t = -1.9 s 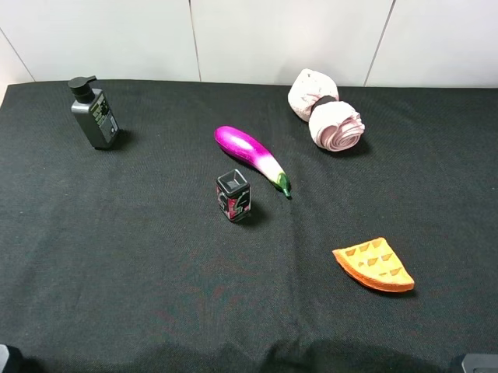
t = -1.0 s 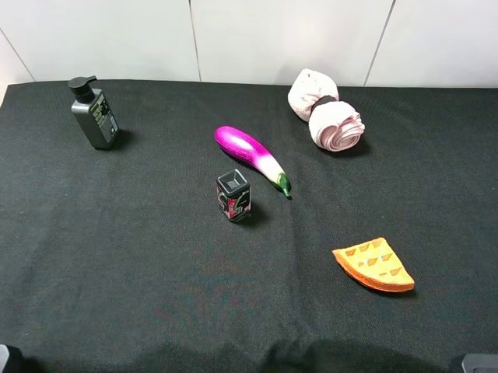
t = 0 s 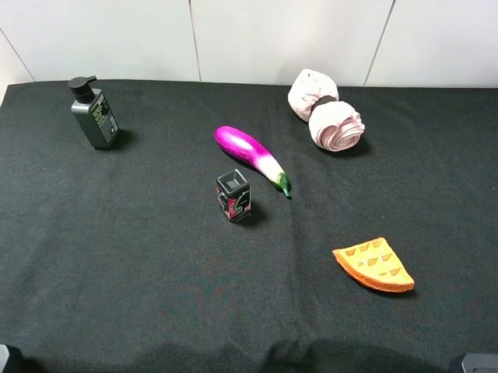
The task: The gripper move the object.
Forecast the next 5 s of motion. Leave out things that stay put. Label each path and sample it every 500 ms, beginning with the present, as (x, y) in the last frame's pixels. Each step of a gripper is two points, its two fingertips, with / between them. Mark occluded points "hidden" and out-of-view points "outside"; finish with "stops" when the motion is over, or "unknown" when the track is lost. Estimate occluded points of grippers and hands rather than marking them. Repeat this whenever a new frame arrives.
black robot gripper: outside outside outside (446, 17)/(488, 11) (379, 37)/(443, 32) (355, 53)/(411, 49) (327, 65)/(377, 65) (317, 84)/(362, 82) (311, 98)/(353, 96) (307, 114)/(350, 109) (297, 128)/(352, 118)

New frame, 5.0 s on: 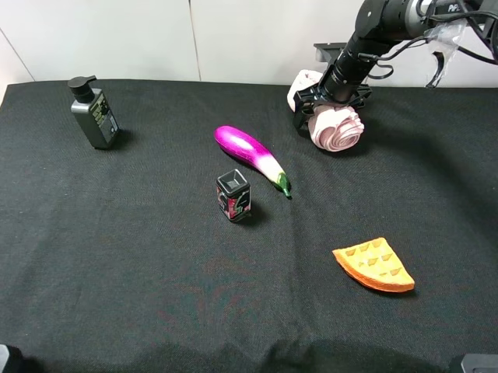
rolled pink towel with black band: (326, 110) (327, 110) (327, 109) (331, 98) (334, 73) (317, 54) (271, 54) (230, 52) (202, 52) (178, 64) (166, 81)
black robot gripper: (297, 128)/(352, 118) (307, 127)/(343, 119) (312, 125)/(340, 118) (314, 115)/(344, 108) (315, 92)/(349, 87) (296, 72)/(333, 70) (249, 68)/(288, 69) (209, 63)/(248, 67) (184, 64)/(221, 70) (162, 75)/(197, 82) (151, 88)/(184, 95)

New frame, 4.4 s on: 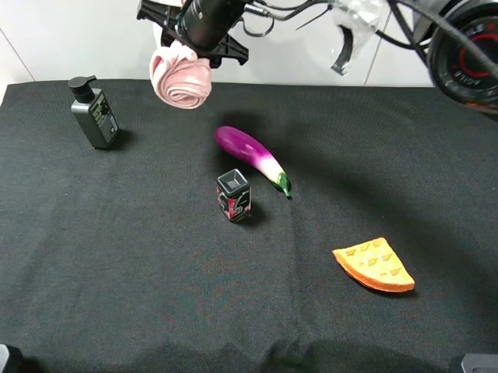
rolled pink towel with black band: (179, 62) (167, 79) (155, 95) (147, 104) (143, 103) (141, 110) (137, 120) stops
black robot gripper: (163, 73)/(198, 80) (152, 86)/(186, 93) (142, 100)/(174, 106) (134, 107)/(164, 113) (130, 106)/(160, 113) (126, 106)/(163, 118) (119, 105)/(167, 126) (126, 99)/(178, 114) (137, 89)/(193, 101) (160, 81)/(220, 87) (186, 57)/(251, 55)

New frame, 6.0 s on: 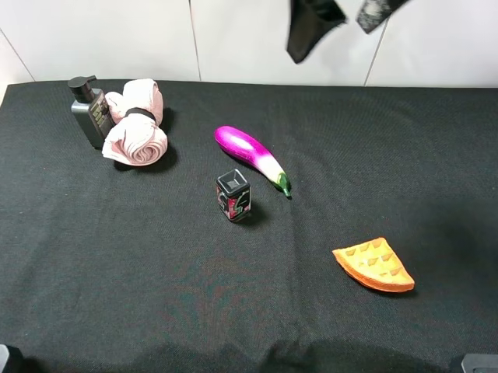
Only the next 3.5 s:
black robot gripper: (296, 62)/(366, 32) (362, 93)/(441, 42) (427, 108)/(494, 53) (493, 130)/(496, 69) outside outside outside outside

